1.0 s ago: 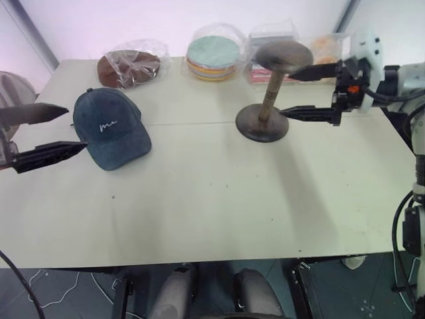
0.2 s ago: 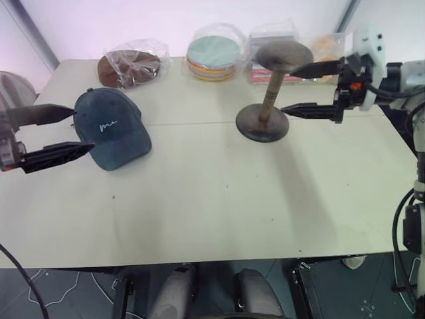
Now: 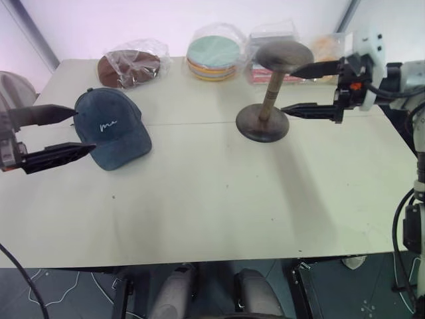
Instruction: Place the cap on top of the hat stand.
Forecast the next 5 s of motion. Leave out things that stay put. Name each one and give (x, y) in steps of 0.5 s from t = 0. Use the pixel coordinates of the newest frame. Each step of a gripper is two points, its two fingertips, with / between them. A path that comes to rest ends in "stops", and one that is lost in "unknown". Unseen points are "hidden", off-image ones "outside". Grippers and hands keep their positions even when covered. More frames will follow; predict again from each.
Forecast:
blue baseball cap: (113, 128) (113, 128) (113, 128) (113, 128) (113, 128) (113, 128) (113, 127) (114, 124) (116, 121) (117, 118) (128, 103)
left gripper: (78, 113)/(96, 146) (90, 121)/(110, 160) (91, 132)/(113, 169) (107, 146)/(121, 177) (117, 148)/(124, 175) (109, 143)/(117, 169) (102, 142)/(111, 166) (100, 139)/(109, 160) (103, 140)/(109, 154) (105, 141)/(109, 148) (115, 126)/(117, 130)
right gripper: (290, 74)/(280, 110) (287, 81)/(279, 116) (256, 106)/(251, 138) (254, 106)/(249, 138) (254, 104)/(247, 136) (254, 104)/(247, 136) (256, 103)/(249, 136) (259, 102)/(252, 135) (259, 101)/(253, 135) (259, 101)/(253, 134) (266, 97)/(258, 130)

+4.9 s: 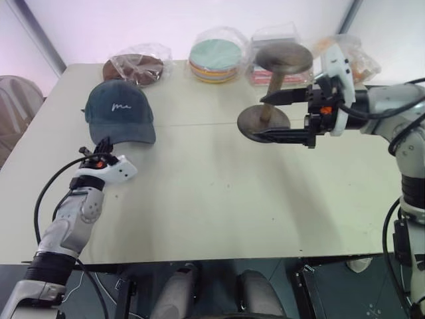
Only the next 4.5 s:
blue baseball cap: (120, 113) (162, 62) (205, 11) (248, 8) (272, 10) (292, 25) (305, 43) (304, 63) (300, 77) (292, 85)
left gripper: (108, 136)/(110, 140) (144, 86)/(145, 90) (179, 36)/(181, 40) (220, 41)/(222, 46) (241, 49)/(243, 54) (256, 62)/(258, 66) (271, 78)/(273, 82) (276, 96)/(277, 100) (280, 105)/(282, 111) (280, 105)/(293, 128)
right gripper: (260, 100)/(253, 134) (293, 81)/(280, 113) (327, 62)/(308, 93) (358, 64)/(337, 88) (376, 72)/(348, 88) (381, 99)/(350, 109) (385, 103)/(353, 113) (380, 107)/(348, 117) (377, 110)/(345, 121) (376, 111)/(344, 123)

